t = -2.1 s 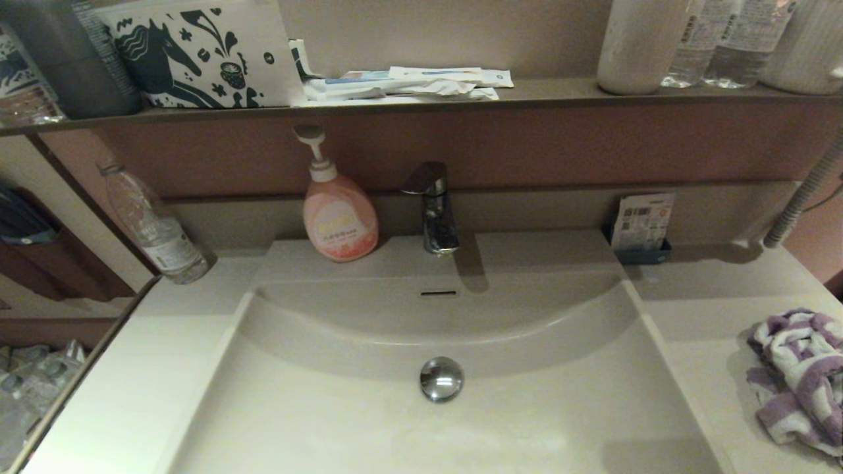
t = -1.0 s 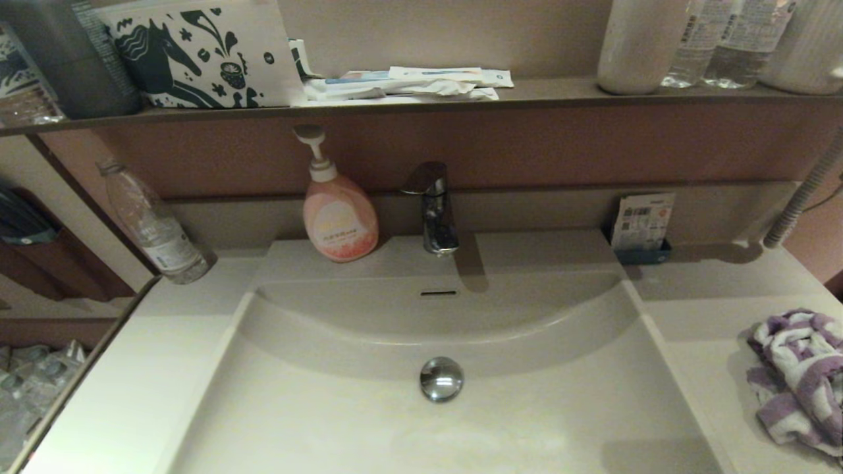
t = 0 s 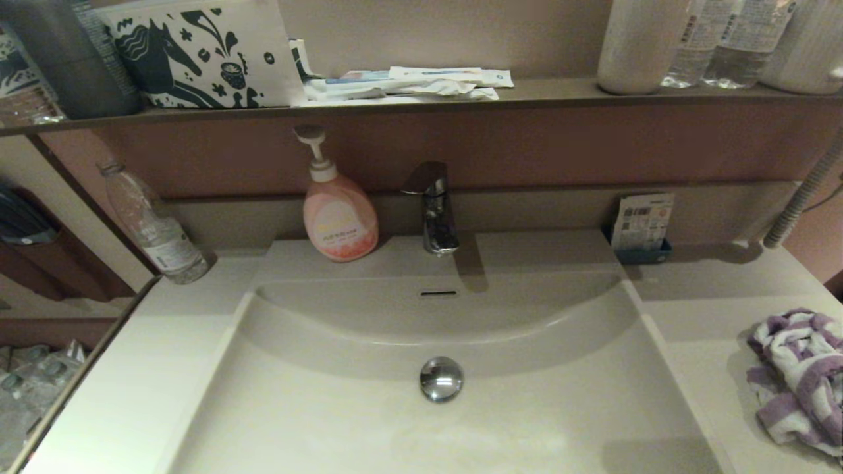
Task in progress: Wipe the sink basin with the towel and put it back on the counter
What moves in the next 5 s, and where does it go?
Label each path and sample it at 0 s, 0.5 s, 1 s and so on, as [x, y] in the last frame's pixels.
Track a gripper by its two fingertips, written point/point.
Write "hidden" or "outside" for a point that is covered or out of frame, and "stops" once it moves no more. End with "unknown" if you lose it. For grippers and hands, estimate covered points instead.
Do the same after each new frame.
robot's left gripper: outside outside [117, 244]/[118, 244] [250, 229]/[251, 230] [329, 221]/[330, 222] [363, 209]/[364, 209] [393, 197]/[394, 197] [397, 174]/[398, 174] [392, 181]/[393, 181] [394, 201]/[395, 201] [407, 191]/[408, 191]

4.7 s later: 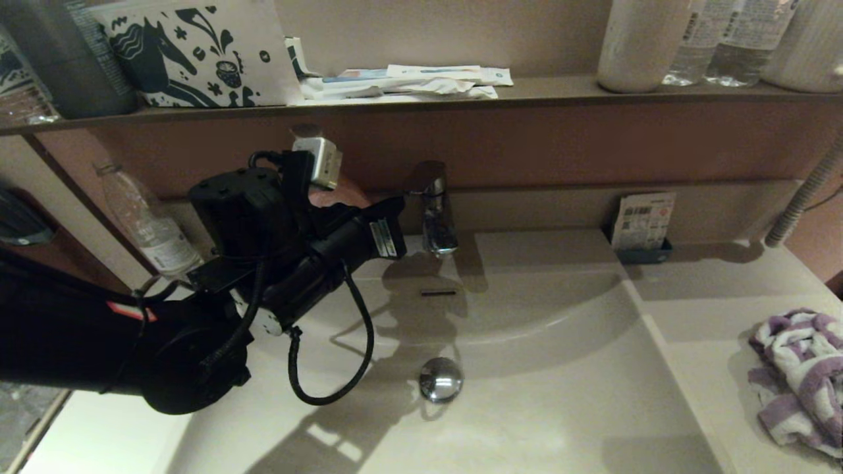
robot's left gripper: [403, 201]/[404, 201] [407, 186]/[408, 186] [402, 173]/[403, 173] [402, 166]/[404, 166] [392, 160]/[393, 160] [387, 151]/[388, 151] [396, 149]/[397, 149] [400, 157]/[401, 157] [405, 160]/[406, 160] [424, 181]/[425, 181] [427, 187]/[428, 187]

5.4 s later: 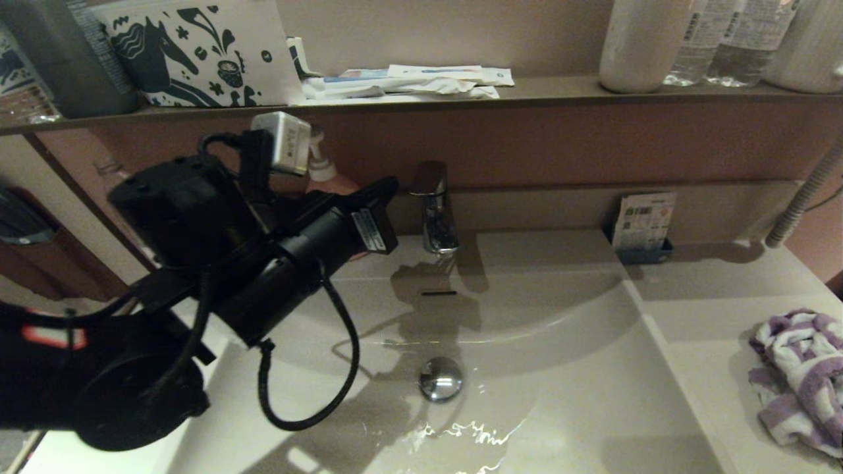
robot's left gripper: [397, 183]/[399, 183] [235, 201]/[236, 201] outside outside outside outside stops

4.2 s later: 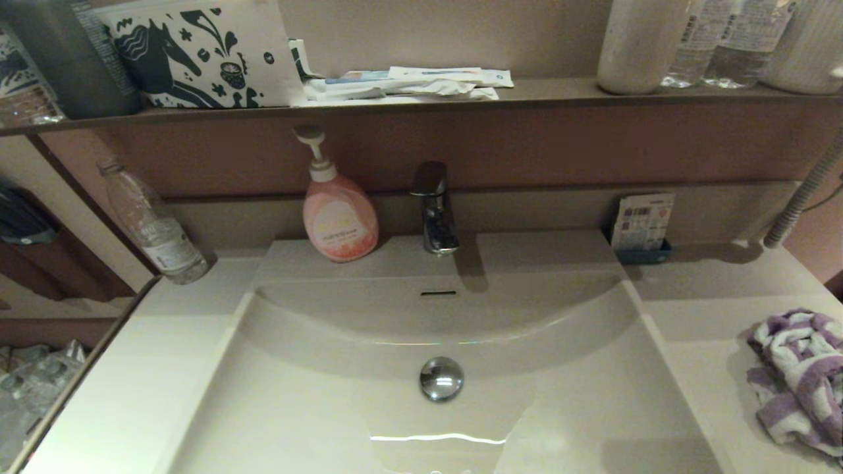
purple and white striped towel: [803, 379] [803, 379] [803, 379] [803, 379] [803, 379] [803, 379] [803, 377] [802, 376] [800, 375] [800, 373] [800, 351]
robot's right gripper: outside outside outside [803, 361]/outside [764, 354]/[840, 373] [807, 379]/outside [828, 385]/outside [788, 371]/outside [775, 367]/[839, 378] [817, 365]/[818, 365] outside

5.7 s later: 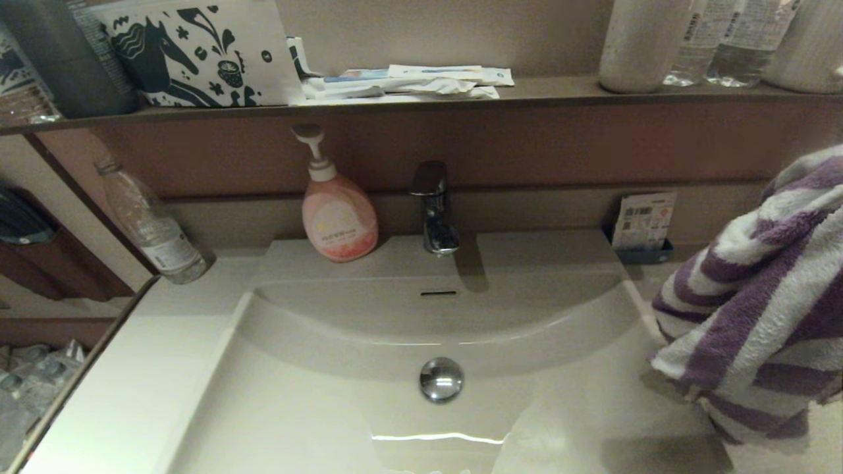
purple and white striped towel: [768, 302] [714, 341] [660, 380] [608, 417] [581, 431] [529, 443] [464, 451] [387, 452] [328, 433] [317, 414] [340, 402]
robot's right gripper: outside [826, 162]/[827, 165] [685, 334]/[687, 335] [626, 398]/[628, 398] [620, 442]/[622, 442] [565, 464]/[566, 465] [494, 470]/[496, 470] [416, 462]/[418, 461] [353, 429]/[354, 429] [361, 390]/[362, 390] [414, 367]/[416, 367]

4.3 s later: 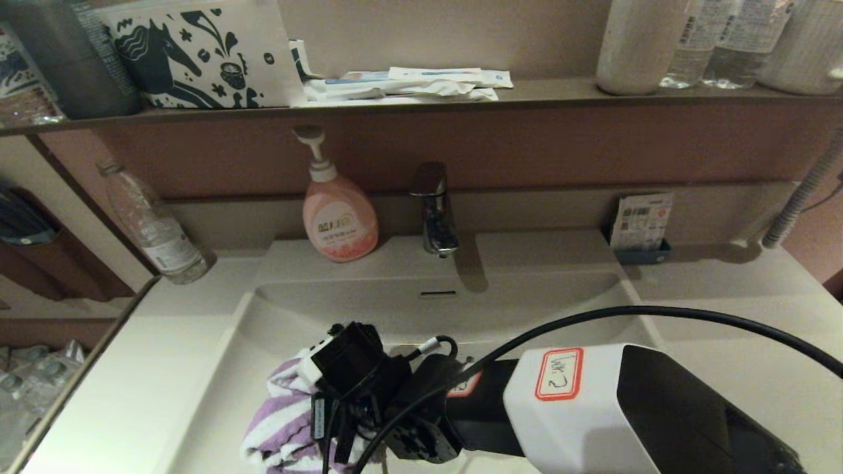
purple and white striped towel: [306, 420] [329, 407] [352, 395] [377, 383] [418, 373] [460, 364] [485, 363] [470, 388] [437, 409] [388, 420] [340, 419]
robot's right gripper: [346, 409]/[347, 409] [388, 376]/[389, 376] [440, 358]/[441, 358] [497, 354]/[498, 354] [556, 347]/[557, 347] [607, 366]/[609, 366] [595, 405]/[596, 405] [565, 460]/[567, 459] [477, 469]/[478, 469] outside [302, 473]/[304, 473]

